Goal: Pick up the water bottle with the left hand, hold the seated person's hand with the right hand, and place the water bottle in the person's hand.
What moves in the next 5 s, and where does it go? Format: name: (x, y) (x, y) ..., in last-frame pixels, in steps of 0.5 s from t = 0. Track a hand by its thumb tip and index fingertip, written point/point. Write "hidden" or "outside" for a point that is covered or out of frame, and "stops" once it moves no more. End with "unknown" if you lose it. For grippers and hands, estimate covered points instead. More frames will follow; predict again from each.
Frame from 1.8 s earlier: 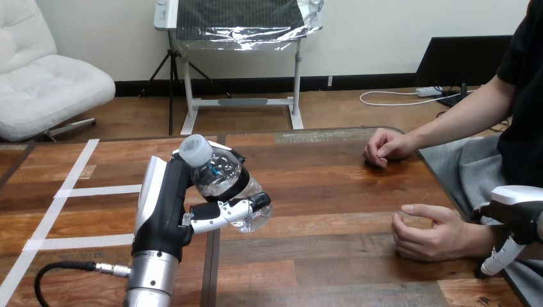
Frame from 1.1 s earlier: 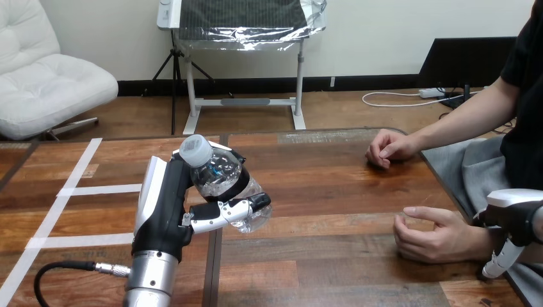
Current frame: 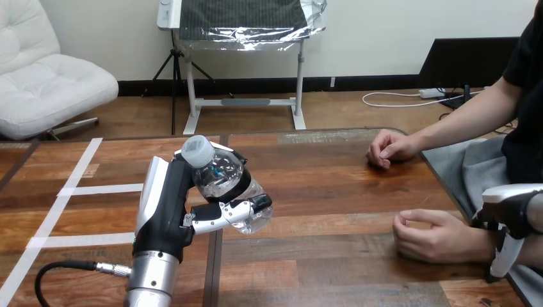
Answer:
clear water bottle: (227, 183) (227, 184) (226, 184) (225, 184) (224, 183) (220, 183) stops
left robot hand: (270, 199)/(246, 161) (269, 200)/(245, 161) (268, 201)/(244, 162) (268, 201)/(243, 162) (266, 200)/(242, 161) (263, 199)/(238, 160) stops
right robot hand: (491, 279)/(472, 224) (496, 272)/(473, 221) (495, 269)/(473, 220) (492, 265)/(472, 219) (487, 261)/(471, 216) (477, 255)/(467, 212) (473, 253)/(467, 209) (472, 253)/(467, 209) (470, 251)/(466, 207) (467, 251)/(465, 206) (465, 251)/(465, 205)
human hand on the right: (400, 214)/(395, 217) (399, 207)/(395, 212) (400, 207)/(395, 212) (399, 205)/(394, 210) (397, 202)/(393, 207) (394, 198)/(389, 204) (393, 198)/(389, 203) (394, 195)/(389, 201) stops

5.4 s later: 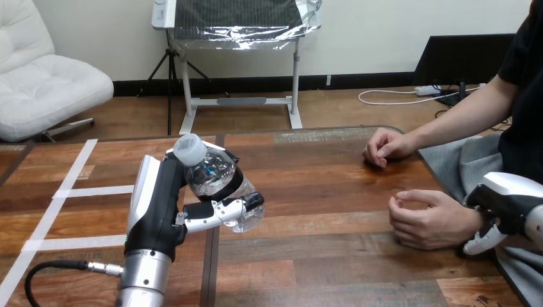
clear water bottle: (219, 181) (225, 177) (234, 172) (240, 172) (244, 173) (254, 173) (266, 169) (277, 168) (286, 168) (294, 166) (302, 162)
left robot hand: (261, 198)/(238, 160) (266, 194)/(242, 155) (276, 190)/(252, 151) (282, 190)/(258, 152) (286, 191)/(263, 153) (296, 192)/(273, 153) (307, 187)/(284, 148) (319, 187)/(296, 147) (327, 187)/(305, 148) (336, 187)/(315, 145) (344, 182)/(322, 140)
right robot hand: (463, 251)/(464, 205) (452, 244)/(458, 192) (447, 230)/(458, 173) (441, 220)/(453, 160) (434, 212)/(447, 150) (421, 208)/(433, 144) (409, 211)/(417, 145) (398, 213)/(402, 147) (390, 215)/(389, 149) (379, 218)/(374, 151) (380, 216)/(374, 150)
human hand on the right: (397, 195)/(391, 199) (392, 180)/(386, 184) (394, 155)/(389, 160) (391, 146)/(385, 151) (386, 142)/(380, 147) (372, 143)/(366, 148) (352, 152)/(338, 174) (334, 159)/(322, 198) (319, 168)/(316, 217) (316, 165)/(292, 225) (319, 160)/(298, 214)

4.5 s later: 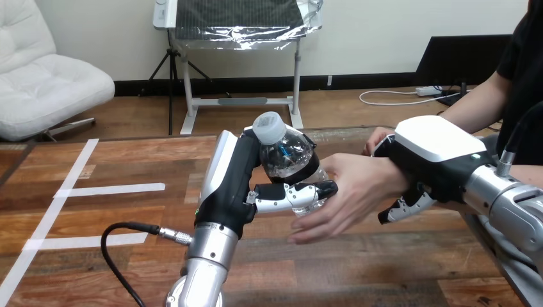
clear water bottle: (294, 166) (302, 162) (310, 157) (316, 157) (323, 159) (332, 159) (341, 159) (350, 159) (355, 158) stops
left robot hand: (336, 187)/(315, 145) (344, 182)/(322, 140) (351, 177)/(330, 134) (358, 177)/(337, 135) (364, 179)/(343, 137) (376, 179)/(348, 123) (389, 178)/(352, 106) (402, 177)/(356, 88) (409, 170)/(352, 77) (410, 166)/(351, 75) (408, 165)/(351, 75)
right robot hand: (379, 218)/(374, 151) (380, 216)/(374, 150) (381, 214)/(373, 149) (383, 215)/(375, 149) (385, 216)/(376, 149) (385, 219)/(374, 146) (386, 223)/(371, 141) (386, 227)/(367, 137) (385, 229)/(368, 129) (386, 230)/(368, 127) (389, 229)/(368, 129)
human hand on the right: (316, 165)/(292, 225) (319, 160)/(298, 214) (323, 156)/(303, 204) (329, 156)/(309, 204) (334, 157)/(315, 206) (341, 158)/(320, 205) (348, 159)/(325, 205) (355, 161)/(330, 204) (360, 162)/(332, 204) stops

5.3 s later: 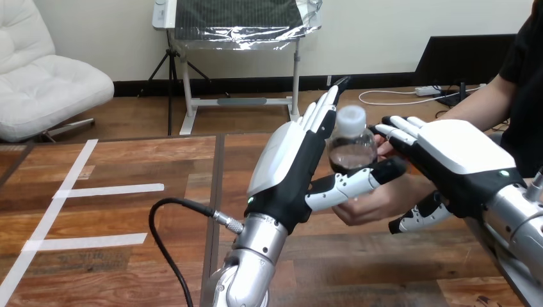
clear water bottle: (354, 160) (356, 176) (368, 187) (391, 194) (410, 192) (411, 189) (410, 187) stops
left robot hand: (406, 165)/(349, 78) (395, 159)/(344, 79) (390, 155)/(339, 75) (365, 156)/(317, 82) (332, 154)/(289, 87) (300, 159)/(268, 96) (275, 156)/(248, 92) (261, 153)/(237, 86) (255, 153)/(234, 86) (251, 151)/(234, 86) (245, 148)/(231, 83)
right robot hand: (390, 227)/(367, 129) (388, 224)/(368, 129) (380, 209)/(371, 120) (365, 165)/(373, 103) (364, 152)/(368, 89) (362, 148)/(366, 86) (359, 150)/(365, 88) (357, 154)/(364, 91) (356, 155)/(361, 95) (355, 157)/(359, 99) (354, 161)/(359, 104)
human hand on the left: (378, 151)/(379, 162) (378, 150)/(378, 160) (380, 146)/(379, 158) (382, 137)/(373, 159) (382, 141)/(379, 161) (383, 144)/(383, 164) (382, 145)/(383, 165) stops
human hand on the right: (361, 167)/(333, 205) (361, 176)/(335, 207) (378, 186)/(349, 211) (397, 203)/(372, 218) (411, 202)/(386, 215) stops

